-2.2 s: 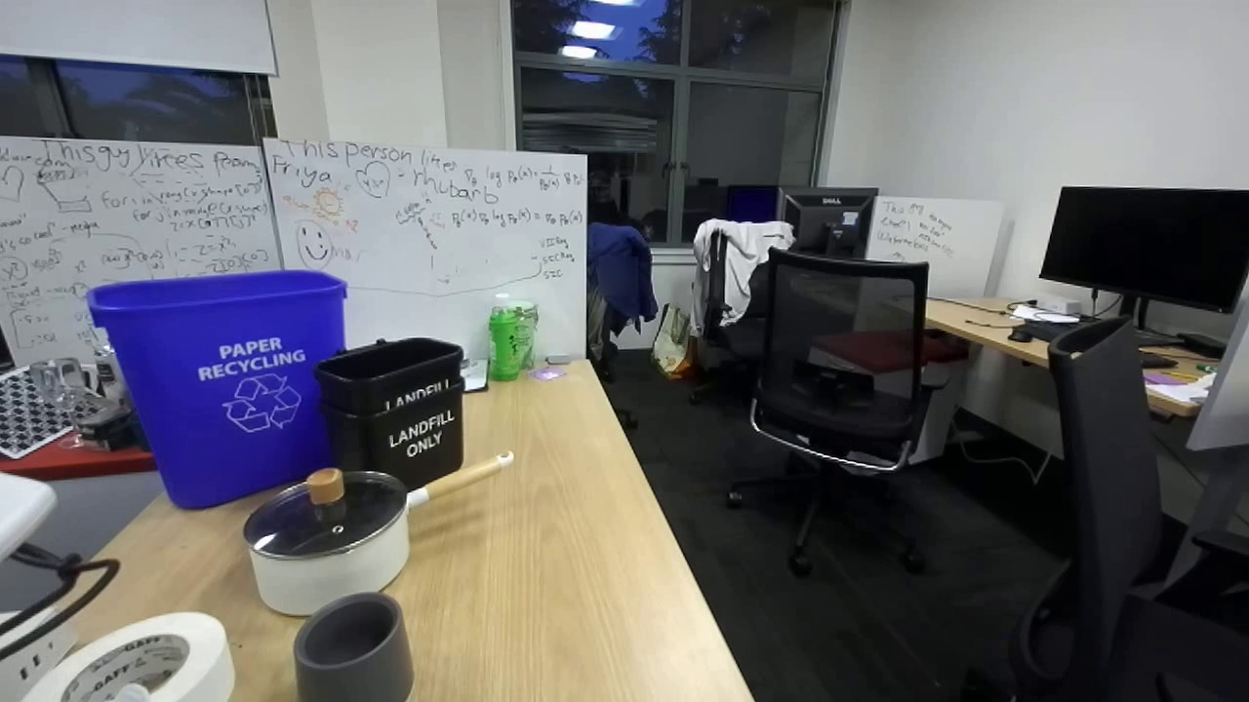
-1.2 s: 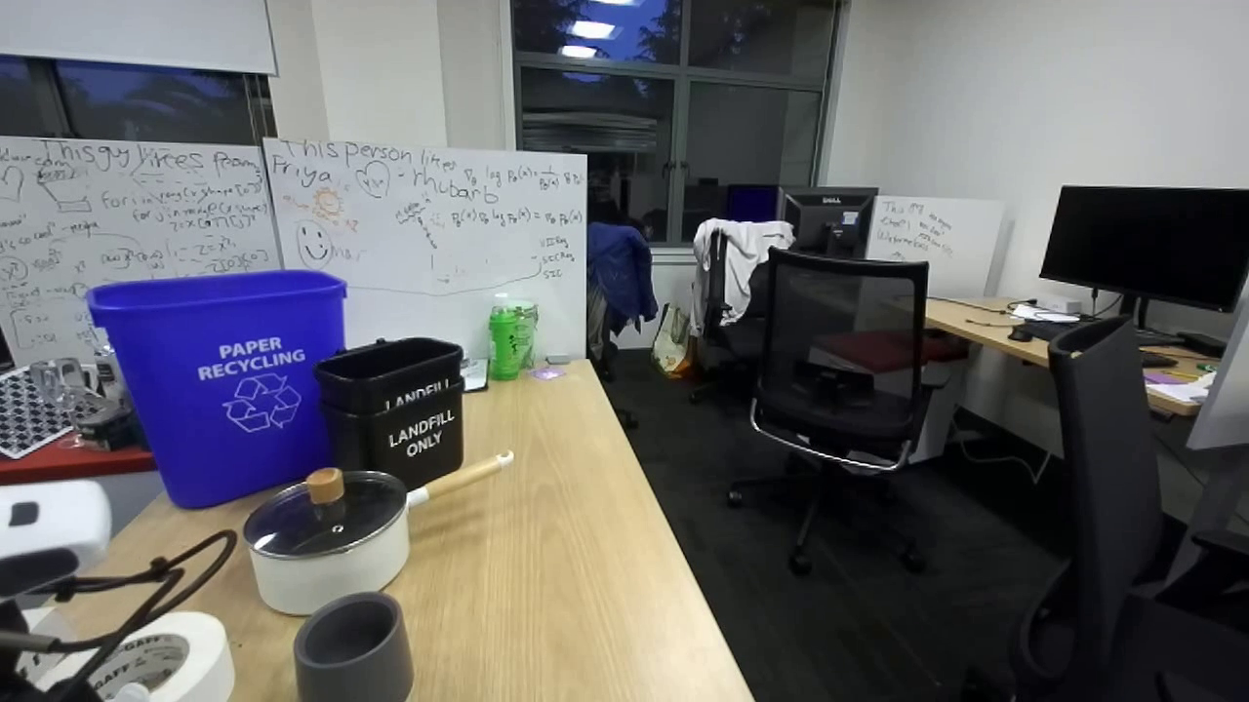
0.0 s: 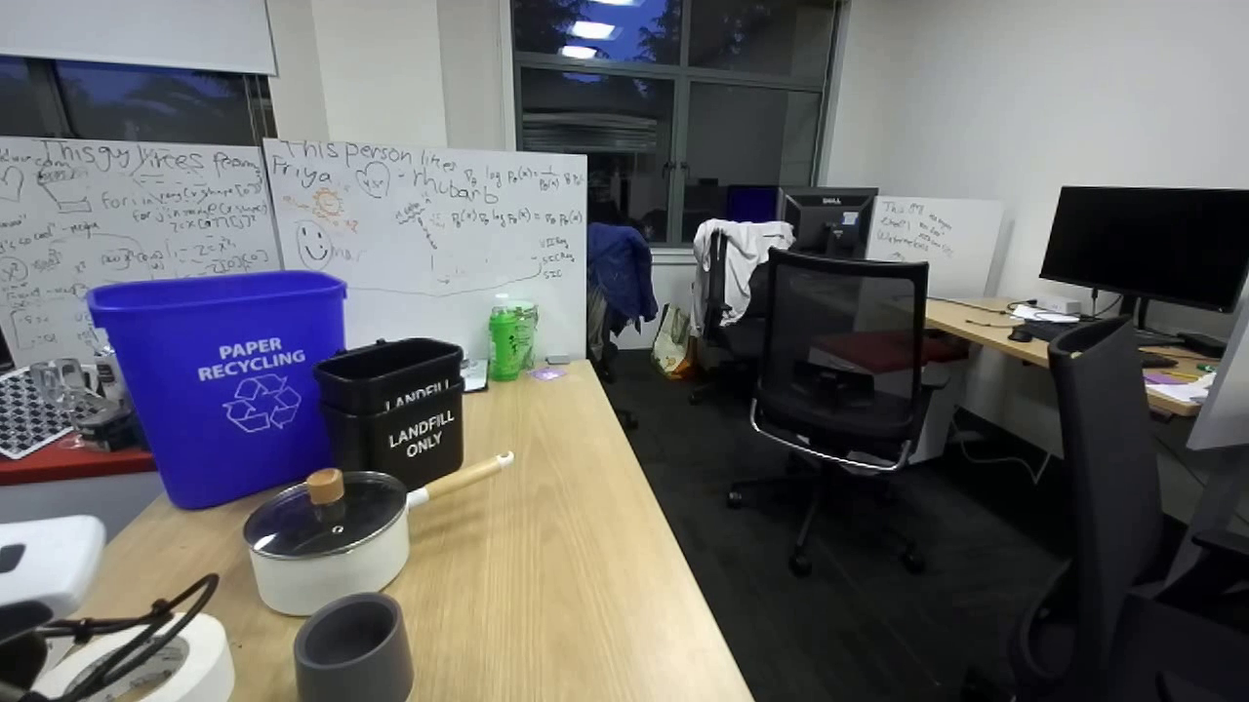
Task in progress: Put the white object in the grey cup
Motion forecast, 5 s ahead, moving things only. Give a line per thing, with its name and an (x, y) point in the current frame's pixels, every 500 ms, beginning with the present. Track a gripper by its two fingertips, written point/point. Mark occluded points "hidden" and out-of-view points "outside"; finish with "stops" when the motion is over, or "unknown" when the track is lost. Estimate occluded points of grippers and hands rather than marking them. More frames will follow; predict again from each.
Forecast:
small white plastic object: hidden hidden hidden hidden hidden (232, 681) (250, 644) (288, 542) (316, 551) (333, 596) (320, 600)
black robot gripper: outside outside outside outside outside (215, 700)/(217, 667) (238, 664)/(237, 628) (280, 563)/(277, 528) (305, 573)/(299, 538) (317, 619)/(311, 582) (302, 628)/(297, 590)

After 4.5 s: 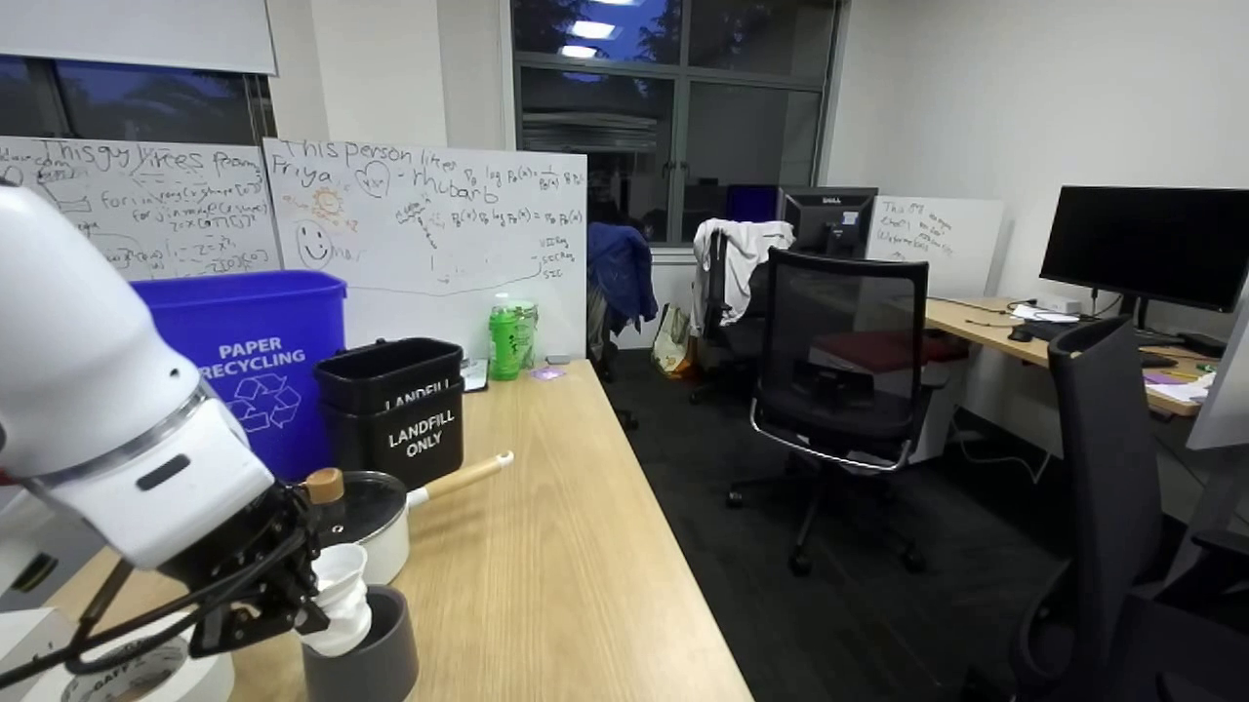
small white plastic object: (334, 599) (319, 600) (309, 597) (315, 585) (329, 589) (335, 625) (334, 633) (334, 633) (334, 628) (334, 637) (334, 638)
grey cup: (359, 649) (359, 649) (359, 649) (359, 649) (356, 652) (347, 661) (339, 666) (338, 667) (338, 667) (339, 658) (340, 655)
black robot gripper: (318, 622)/(312, 585) (301, 628)/(296, 590) (291, 630)/(286, 590) (300, 610)/(294, 574) (314, 616)/(307, 580) (323, 650)/(312, 614) (331, 634)/(310, 609) (331, 633)/(311, 608) (324, 655)/(321, 599) (284, 690)/(319, 604) (264, 685)/(295, 585)

